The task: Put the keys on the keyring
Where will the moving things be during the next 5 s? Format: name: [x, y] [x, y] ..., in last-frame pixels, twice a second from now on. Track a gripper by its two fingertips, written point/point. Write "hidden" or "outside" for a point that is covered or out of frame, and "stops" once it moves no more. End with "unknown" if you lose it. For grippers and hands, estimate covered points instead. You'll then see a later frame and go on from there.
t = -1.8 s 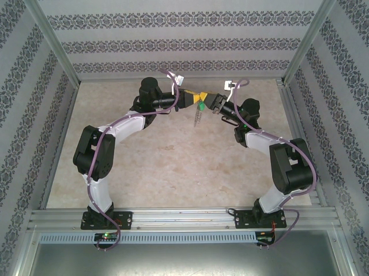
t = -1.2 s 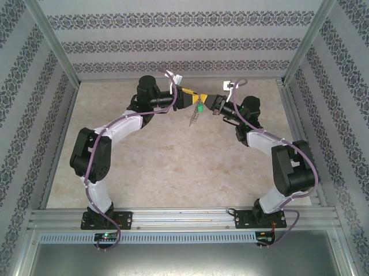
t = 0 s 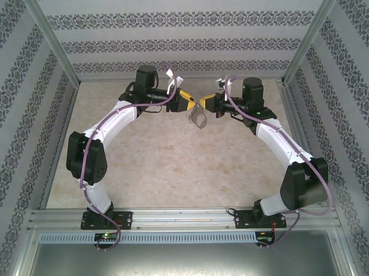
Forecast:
robot's left gripper: [193, 100]/[194, 104] [197, 103]/[197, 107] [199, 100]/[199, 103] [199, 101]/[199, 104] [199, 102]/[199, 105] [199, 103]/[199, 105] [199, 104]/[199, 104] [199, 105]/[199, 105] [197, 99]/[197, 99] [197, 98]/[197, 98] [198, 96]/[198, 97]
robot's right gripper: [201, 101]/[201, 101] [200, 100]/[201, 100] [200, 100]/[200, 100] [200, 101]/[200, 101] [200, 101]/[200, 101] [200, 102]/[200, 102] [200, 102]/[200, 102] [208, 100]/[213, 98] [196, 120]/[201, 118] [206, 113]/[212, 112] [206, 103]/[211, 101]

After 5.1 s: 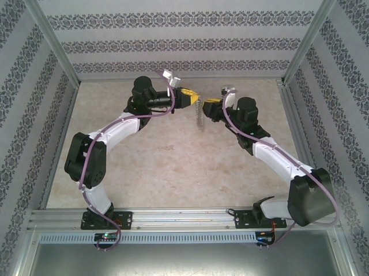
metal key holder with rings: [200, 116] [191, 115] [186, 115] [194, 116] [196, 115] [192, 117] [194, 119] [192, 115] [191, 110] [190, 110] [190, 116]
key with green tag: [200, 108] [198, 111] [197, 112] [200, 110] [201, 109] [200, 107] [201, 105] [198, 100] [195, 95] [194, 99] [197, 117]
robot's left gripper: [198, 96]/[198, 97] [198, 98]/[198, 98] [198, 98]/[198, 99] [198, 98]/[198, 98] [198, 99]/[198, 99] [198, 99]/[198, 99] [198, 100]/[198, 100] [198, 101]/[198, 101] [191, 93]/[192, 94] [178, 88]/[180, 91] [176, 89]/[179, 92]
robot's right gripper: [202, 102]/[207, 101] [206, 107]/[211, 105] [205, 112]/[213, 110] [199, 116]/[208, 111] [197, 114]/[207, 109] [196, 111]/[204, 106] [199, 109]/[200, 109] [202, 112]/[203, 112] [199, 104]/[199, 103] [191, 95]/[191, 95] [196, 121]/[196, 121]

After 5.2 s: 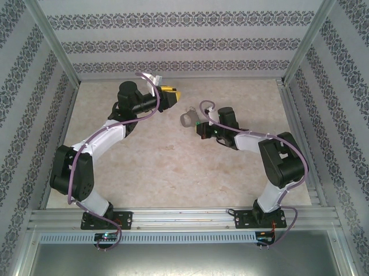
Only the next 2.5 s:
metal key holder with rings: [190, 118] [190, 128] stops
key with green tag: [198, 124] [195, 145] [189, 151] stops
robot's left gripper: [176, 90]/[180, 93] [173, 91]/[183, 98] [172, 94]/[182, 100] [150, 100]/[167, 108] [113, 121]/[135, 124] [112, 135]/[132, 137]
robot's right gripper: [196, 128]/[196, 128] [193, 148]/[194, 148] [194, 149]/[203, 147] [223, 122]/[240, 124] [251, 116]/[272, 122] [242, 132]/[261, 134]

